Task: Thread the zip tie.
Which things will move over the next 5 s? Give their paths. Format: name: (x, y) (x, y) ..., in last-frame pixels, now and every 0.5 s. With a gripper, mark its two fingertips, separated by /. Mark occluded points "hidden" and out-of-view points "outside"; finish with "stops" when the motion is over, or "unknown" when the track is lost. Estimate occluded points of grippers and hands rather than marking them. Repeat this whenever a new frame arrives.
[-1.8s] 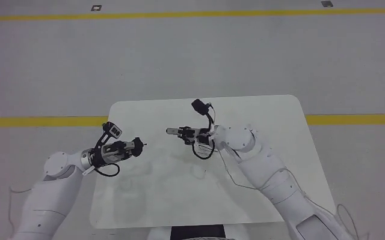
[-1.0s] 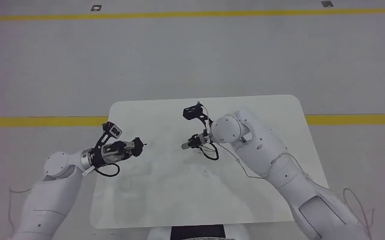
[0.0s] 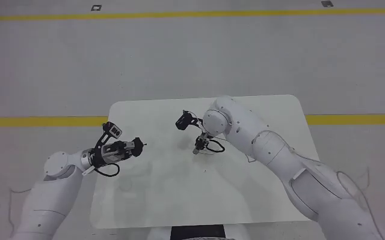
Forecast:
robot's right gripper: (193, 155)/(210, 131) (197, 156)/(211, 131) (199, 158)/(212, 132) (202, 155)/(213, 133) (206, 150)/(209, 144) (205, 152)/(207, 147) (205, 150)/(206, 150) (205, 147)/(205, 147) (203, 146)/(203, 145) (200, 144)/(201, 144) (199, 146)/(199, 146)

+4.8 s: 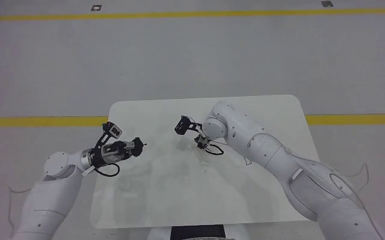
black zip tie: (203, 145) (202, 145) (200, 145) (198, 145) (198, 145) (198, 144) (197, 139) (188, 129) (174, 128) (161, 128) (158, 128)
black zip tie: (140, 145) (140, 145) (140, 145) (140, 145) (140, 145) (140, 145) (140, 145) (138, 144) (133, 141) (127, 138) (126, 137)
robot's left gripper: (143, 144)/(142, 144) (143, 144)/(142, 144) (143, 144)/(142, 144) (143, 144)/(142, 144) (143, 144)/(142, 144) (143, 144)/(142, 144) (143, 144)/(142, 144) (143, 144)/(142, 144) (142, 143)/(142, 143) (128, 135)/(128, 135) (128, 135)/(128, 135)
robot's right gripper: (200, 145)/(200, 145) (197, 144)/(197, 144) (196, 149)/(200, 142) (200, 146)/(202, 143) (197, 149)/(200, 145) (197, 150)/(200, 146) (199, 144)/(200, 143) (186, 134)/(187, 133) (182, 134)/(182, 134) (159, 132)/(159, 132) (158, 132)/(158, 132)

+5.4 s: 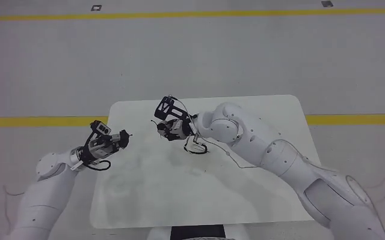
black zip tie: (158, 128) (149, 131) (144, 137) (143, 141) (142, 144) (142, 147) (142, 147) stops
black zip tie: (126, 137) (135, 145) (139, 146) (139, 148) stops
robot's left gripper: (128, 135)/(128, 135) (138, 144)/(138, 144) (142, 146)/(142, 146) (141, 147)/(141, 146) (143, 147)/(143, 146) (144, 150)/(144, 150) stops
robot's right gripper: (158, 132)/(158, 132) (149, 136)/(149, 136) (144, 141)/(145, 141) (142, 145)/(142, 144) (140, 150)/(140, 149) (141, 151)/(141, 150) (143, 151)/(143, 150) stops

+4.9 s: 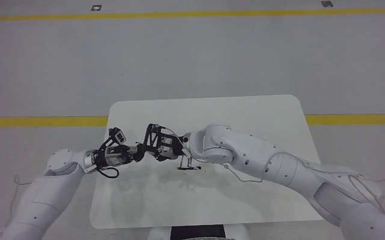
black zip tie: (145, 148) (145, 148) (144, 146) (144, 144) (143, 142) (141, 140) (140, 139) (141, 138) (142, 138) (144, 138) (146, 139)
black zip tie: (140, 150) (141, 150) (141, 149) (140, 148) (140, 146) (139, 145) (139, 144) (139, 143) (138, 142) (138, 140) (138, 138)
robot's left gripper: (145, 150)/(145, 150) (145, 150)/(144, 150) (145, 149)/(144, 149) (145, 149)/(145, 149) (144, 144)/(143, 144) (144, 143)/(144, 143) (143, 144)/(143, 143) (143, 144)/(143, 143) (141, 140)/(141, 140) (141, 138)/(141, 138) (141, 137)/(141, 136)
robot's right gripper: (144, 149)/(145, 149) (147, 150)/(147, 149) (145, 151)/(145, 150) (145, 158)/(148, 143) (150, 155)/(154, 142) (149, 152)/(153, 142) (147, 150)/(149, 143) (147, 148)/(148, 146) (147, 145)/(147, 145) (148, 145)/(148, 145) (151, 145)/(151, 145)

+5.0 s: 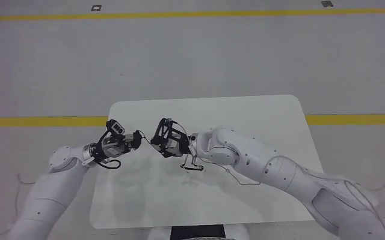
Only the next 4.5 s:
black zip tie: (146, 139) (148, 139) (150, 141) (150, 142) (143, 141) (137, 141) (136, 140) (141, 139) (150, 136) (159, 136)
black zip tie: (138, 138) (139, 136) (137, 134) (136, 134) (134, 135) (133, 135) (133, 135) (138, 132) (147, 129) (157, 128)
robot's left gripper: (141, 137)/(141, 136) (142, 135)/(142, 135) (141, 133)/(141, 133) (139, 132)/(139, 132) (139, 134)/(138, 133) (136, 134)/(136, 134) (135, 134)/(135, 134) (138, 131)/(138, 131) (153, 127)/(153, 127) (163, 127)/(163, 127)
robot's right gripper: (151, 145)/(151, 145) (154, 146)/(154, 146) (156, 147)/(156, 146) (156, 148)/(156, 147) (155, 149)/(156, 148) (154, 156)/(164, 133) (159, 161)/(175, 127) (168, 149)/(187, 117) (175, 151)/(195, 119) (175, 151)/(195, 119)

